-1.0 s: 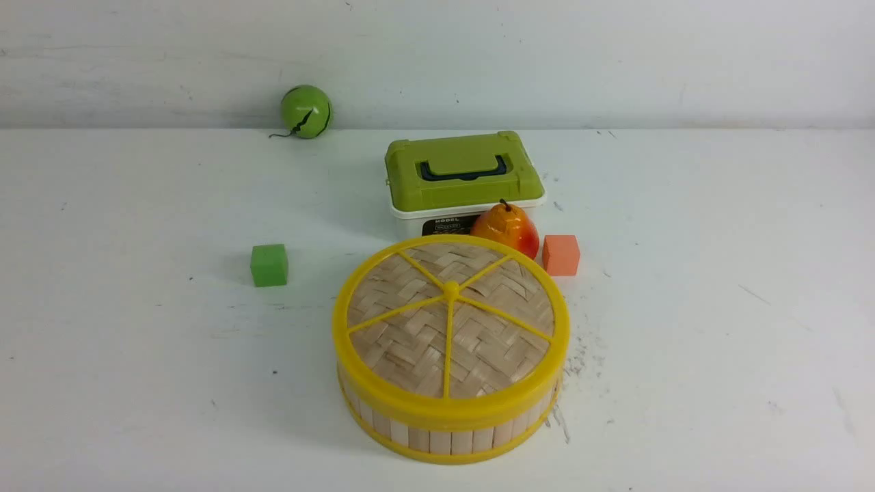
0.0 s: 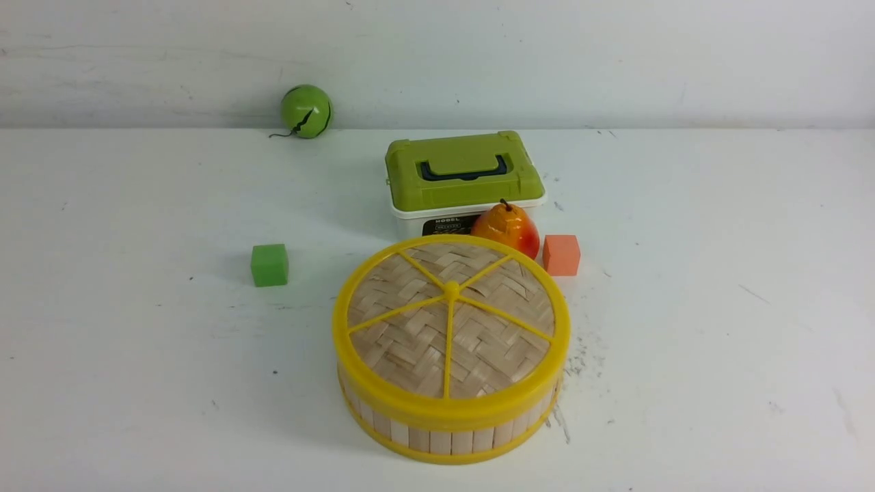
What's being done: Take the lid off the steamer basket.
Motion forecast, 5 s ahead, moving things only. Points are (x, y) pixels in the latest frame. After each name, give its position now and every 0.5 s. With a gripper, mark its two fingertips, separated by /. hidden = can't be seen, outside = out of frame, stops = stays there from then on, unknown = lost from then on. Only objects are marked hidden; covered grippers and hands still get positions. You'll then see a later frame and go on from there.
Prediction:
yellow-rimmed woven steamer lid: (451, 325) (451, 325) (451, 325) (451, 325) (451, 325) (451, 325) (451, 325) (527, 277) (671, 266) (715, 370) (701, 380)
robot's right gripper: outside outside outside outside (649, 262)/(658, 253) (470, 274)/(500, 246) (434, 297)/(462, 274) (462, 248)/(472, 240) (744, 256)/(757, 250) (704, 337)/(715, 333) (711, 306)/(748, 298)

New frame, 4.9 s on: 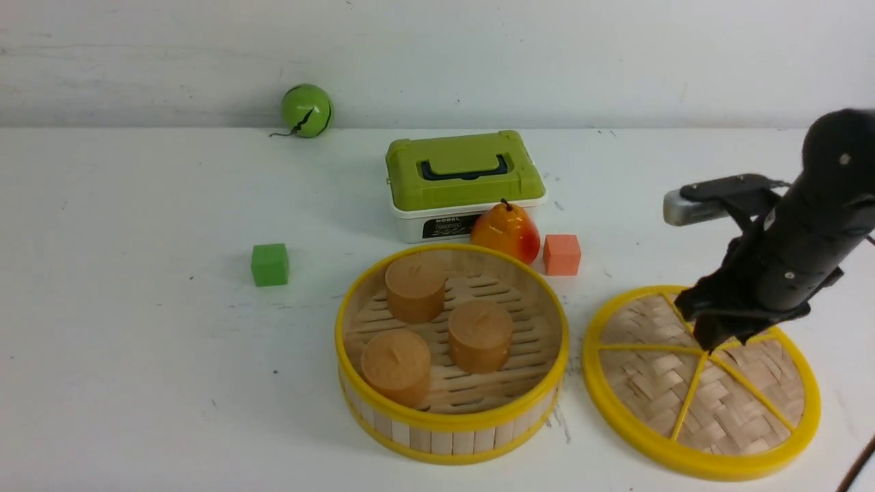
robot's right gripper: (699, 341)/(732, 332) (826, 233)/(840, 229) outside outside outside outside stops

